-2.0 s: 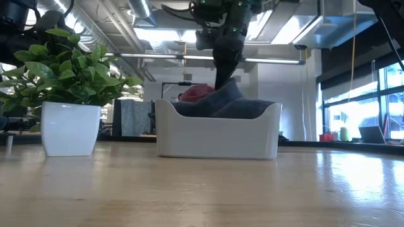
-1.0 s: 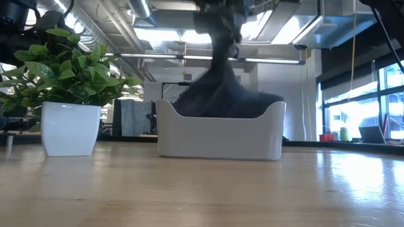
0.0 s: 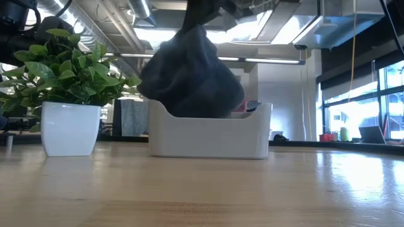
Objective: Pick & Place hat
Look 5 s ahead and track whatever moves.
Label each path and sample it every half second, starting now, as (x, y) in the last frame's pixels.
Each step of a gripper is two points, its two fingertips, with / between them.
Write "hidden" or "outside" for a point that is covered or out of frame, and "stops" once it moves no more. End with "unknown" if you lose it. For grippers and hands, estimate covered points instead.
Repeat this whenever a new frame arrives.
blue-grey denim cap: (191, 77) (196, 86) (211, 110) (207, 108) stops
white plastic bin: (209, 131) (199, 131) (193, 131) stops
robot's left gripper: (109, 78)/(110, 72) (109, 78)/(109, 72) (109, 78)/(110, 72) (109, 79)/(110, 74) (108, 67)/(105, 58) (61, 36)/(58, 22) outside outside outside outside outside
robot's right gripper: (186, 33)/(186, 33) (200, 44)/(200, 44) (226, 90)/(228, 89) (221, 87)/(226, 85) (202, 51)/(206, 51) (226, 35)/(226, 36) (226, 32)/(226, 33) (226, 32)/(226, 32) (224, 30)/(225, 31) stops

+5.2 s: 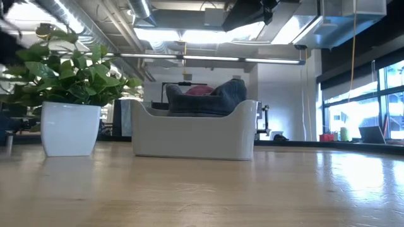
dark navy denim cap: (1, 119) hidden hidden hidden (203, 77) (205, 88) (207, 91) stops
robot's left gripper: outside outside outside outside (194, 25)/(194, 25) (202, 57)/(202, 57) (205, 63)/(208, 62) (203, 55)/(205, 53) (171, 6)/(172, 3) (161, 20)/(162, 17) (162, 22)/(164, 19)
robot's right gripper: (223, 29)/(224, 30) (224, 29)/(224, 30) (224, 29)/(224, 30) (227, 28)/(228, 29) (237, 34)/(237, 34) (241, 38)/(242, 39) (245, 42)/(246, 42) (251, 37)/(251, 38) (249, 77)/(249, 78) (242, 85)/(242, 86) (247, 106)/(246, 107)

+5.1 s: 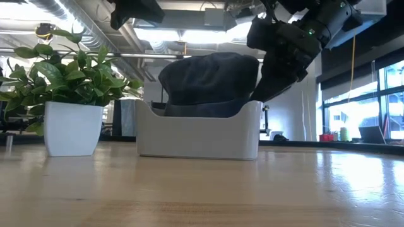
dark navy denim cap: (209, 91) (213, 91) (219, 91) stops
white plastic bin: (198, 131) (211, 131) stops
robot's left gripper: (162, 22)/(164, 19) (163, 21)/(164, 18) (163, 21)/(164, 18) (161, 20)/(162, 17) outside (101, 4)/outside (98, 20)/(96, 17) (103, 33)/(101, 30) (105, 41)/(103, 38) (106, 49)/(104, 46) (109, 54)/(108, 52)
robot's right gripper: (248, 106)/(248, 106) (260, 109)/(260, 109) (264, 108)/(264, 108) (247, 84)/(247, 85) outside (340, 19)/(338, 21) (356, 4)/(353, 7) (352, 12)/(349, 14) (349, 27)/(346, 29) (337, 40)/(335, 41) (320, 51)/(319, 53)

